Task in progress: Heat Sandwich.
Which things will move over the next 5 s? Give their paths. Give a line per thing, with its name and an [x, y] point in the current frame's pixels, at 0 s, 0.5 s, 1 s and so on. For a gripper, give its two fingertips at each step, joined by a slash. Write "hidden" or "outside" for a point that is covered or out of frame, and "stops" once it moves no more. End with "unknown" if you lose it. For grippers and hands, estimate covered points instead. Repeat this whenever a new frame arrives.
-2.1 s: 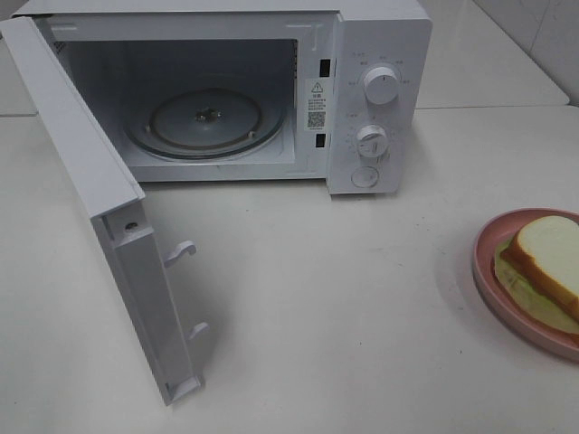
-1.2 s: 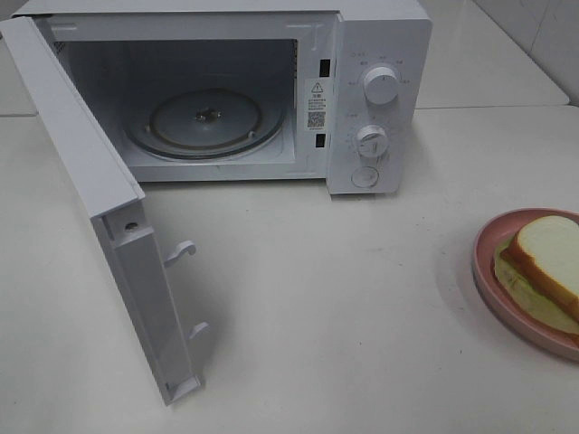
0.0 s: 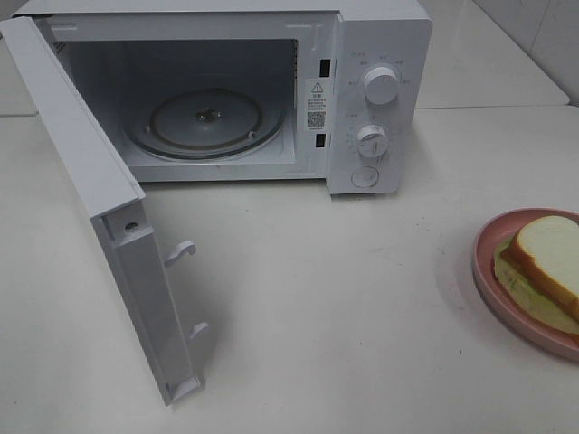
white microwave door: [96, 195] [96, 195] [96, 195] [96, 195] [96, 195] [118, 186] [143, 165] [160, 143] [177, 120] [182, 110] [184, 108]
black robot gripper: outside outside outside outside [6, 183]/[0, 145] [49, 183]/[42, 140] [122, 172]/[110, 128] [197, 153]/[175, 111] [273, 134]/[240, 95] [315, 123]/[280, 88] [337, 131]/[302, 96]

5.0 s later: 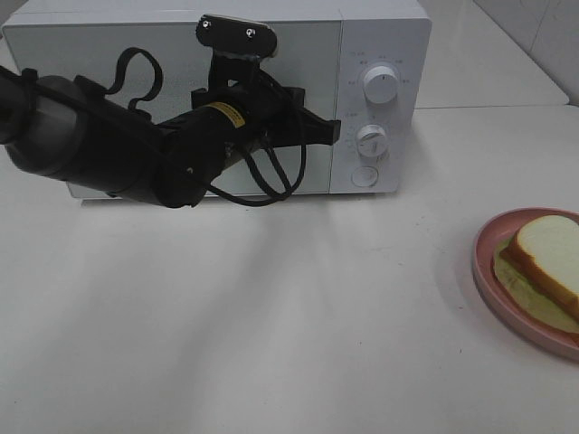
black robot gripper: [337, 131]/[302, 96] [344, 135]/[308, 99] [317, 136]/[282, 118] [290, 189]/[252, 177] [212, 237]/[140, 224] [76, 202]/[30, 192] outside outside outside outside outside

